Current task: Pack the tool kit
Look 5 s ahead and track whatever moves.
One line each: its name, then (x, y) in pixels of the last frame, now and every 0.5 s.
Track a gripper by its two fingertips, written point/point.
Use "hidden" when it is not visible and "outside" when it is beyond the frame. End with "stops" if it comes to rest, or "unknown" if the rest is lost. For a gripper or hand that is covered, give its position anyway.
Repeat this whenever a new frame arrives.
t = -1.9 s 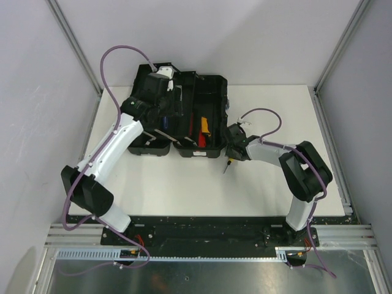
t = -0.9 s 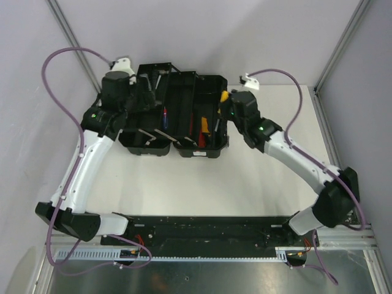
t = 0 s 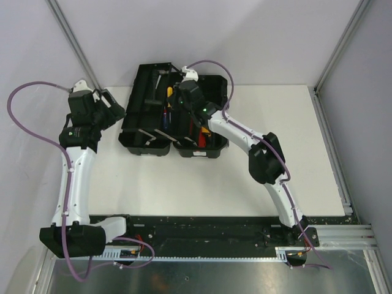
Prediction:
yellow-handled screwdriver: (170, 102) (172, 108) (171, 111) (170, 113) (170, 113) (173, 112) (178, 111) (182, 109) (187, 107) stops
robot's left gripper: (105, 119)/(121, 109) (100, 124)/(114, 112) (110, 126)/(123, 117) (118, 124)/(129, 120) (129, 127)/(132, 126) (131, 126)/(132, 126) (130, 124)/(131, 124) (130, 116)/(132, 116) stops
robot's right gripper: (171, 99)/(172, 99) (171, 107)/(178, 107) (188, 106)/(197, 107) (212, 114)/(220, 116) (213, 120)/(220, 123) (218, 119)/(224, 122) (230, 109)/(238, 113) (228, 121)/(235, 124) (227, 122)/(232, 124) stops

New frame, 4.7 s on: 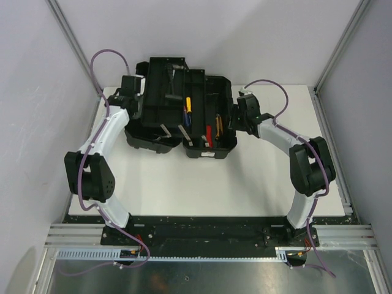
robot's left gripper: (129, 113)/(130, 113) (129, 115)/(130, 115) (127, 111)/(128, 111) (126, 112)/(127, 112) (130, 105)/(131, 105) (140, 94)/(142, 94) (140, 93)/(142, 94) (144, 93)/(145, 94) (155, 93)/(156, 94) (164, 96)/(164, 97) (170, 96)/(170, 97)
robot's right gripper: (229, 125)/(234, 126) (228, 125)/(234, 125) (226, 126)/(231, 127) (224, 127)/(230, 127) (223, 128)/(229, 128) (224, 130)/(230, 130) (223, 129)/(229, 129) (221, 128)/(227, 128) (220, 132)/(226, 133) (219, 130)/(225, 132) (218, 126)/(223, 129)

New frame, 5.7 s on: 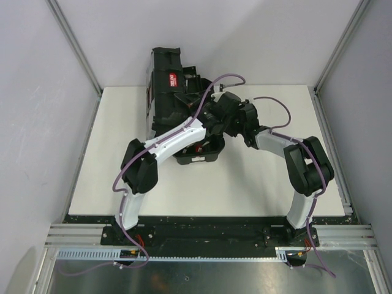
black plastic toolbox: (183, 110) (176, 110) (171, 110) (167, 111) (165, 112) (164, 115) (163, 118) stops
robot's left gripper: (177, 96)/(177, 97) (179, 100)/(179, 101) (178, 103)/(178, 105) (183, 103)/(184, 111) (190, 97)/(195, 110) (199, 94)/(211, 104) (162, 81)/(181, 88) (135, 104)/(159, 105) (130, 129)/(150, 122) (137, 131)/(154, 123) (140, 132)/(156, 124)
robot's right gripper: (215, 125)/(219, 128) (207, 123)/(209, 127) (201, 123)/(203, 127) (197, 125)/(199, 129) (197, 126)/(199, 129) (189, 136)/(190, 136) (199, 143)/(203, 148) (204, 144)/(211, 151) (198, 159)/(199, 162) (192, 164)/(193, 166) (188, 156)/(189, 160)

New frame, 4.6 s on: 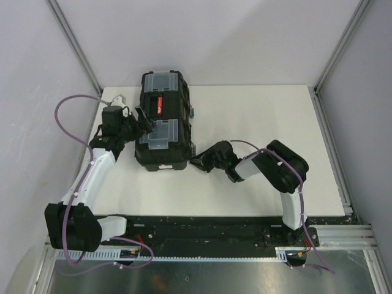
robot's right gripper: (190, 159)/(191, 161) (188, 152)/(189, 158) (192, 142)/(193, 152) (198, 139)/(201, 150) (196, 131)/(200, 139) (194, 130)/(200, 138) (197, 137)/(207, 143) (193, 129)/(202, 133) (188, 130)/(194, 133) (187, 128)/(194, 133) (187, 126)/(190, 127)

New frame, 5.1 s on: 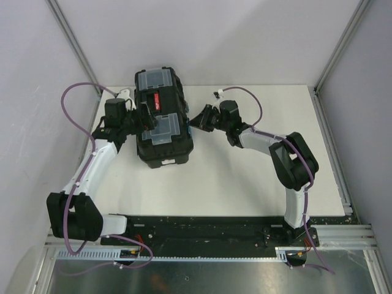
robot's right gripper: (187, 124)/(188, 124) (183, 128)/(184, 128) (201, 144)/(202, 145) (190, 153)/(191, 156) (187, 147)/(189, 154) (188, 144)/(190, 152) (194, 141)/(196, 149) (201, 124)/(203, 132) (190, 120)/(192, 127) (189, 122)/(191, 129) (188, 121)/(190, 129)

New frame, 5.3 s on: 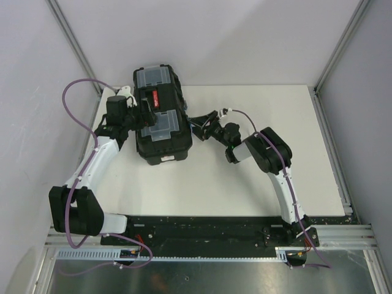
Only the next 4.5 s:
robot's right gripper: (188, 120)/(189, 128) (186, 121)/(188, 130) (184, 126)/(184, 137) (185, 126)/(188, 135) (186, 124)/(192, 134) (183, 122)/(191, 129) (183, 120)/(194, 126) (179, 118)/(192, 123) (174, 119)/(188, 122) (174, 122)/(189, 124)

